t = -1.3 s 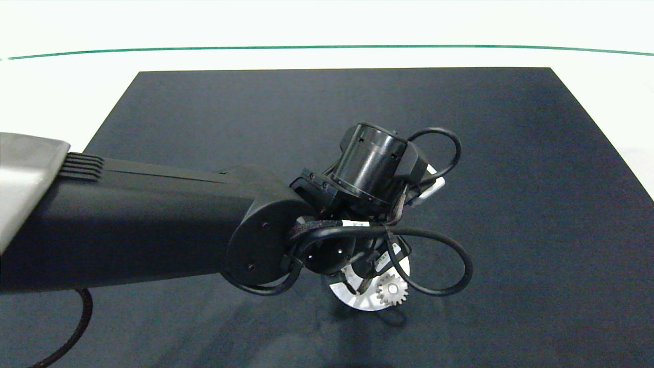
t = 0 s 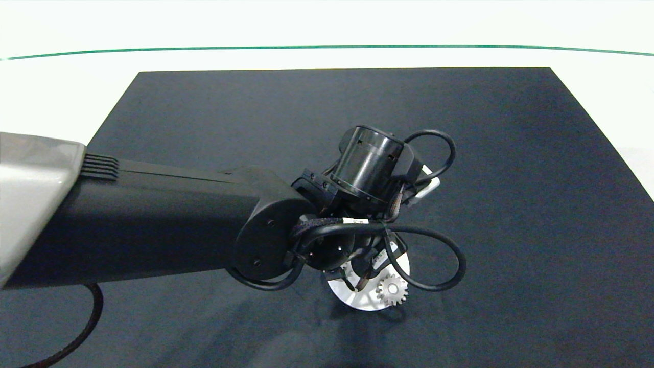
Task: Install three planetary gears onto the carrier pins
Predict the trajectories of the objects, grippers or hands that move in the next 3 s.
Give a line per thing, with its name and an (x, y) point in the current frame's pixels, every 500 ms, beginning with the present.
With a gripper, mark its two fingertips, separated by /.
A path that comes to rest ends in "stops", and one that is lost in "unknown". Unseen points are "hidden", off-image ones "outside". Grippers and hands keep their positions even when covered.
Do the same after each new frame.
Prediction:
robot's left gripper: (381, 225)/(381, 226) (382, 228)/(382, 228) (381, 229)/(382, 229) (363, 206)/(401, 255) (364, 206)/(403, 256) (306, 188)/(351, 247) outside/(48, 254)

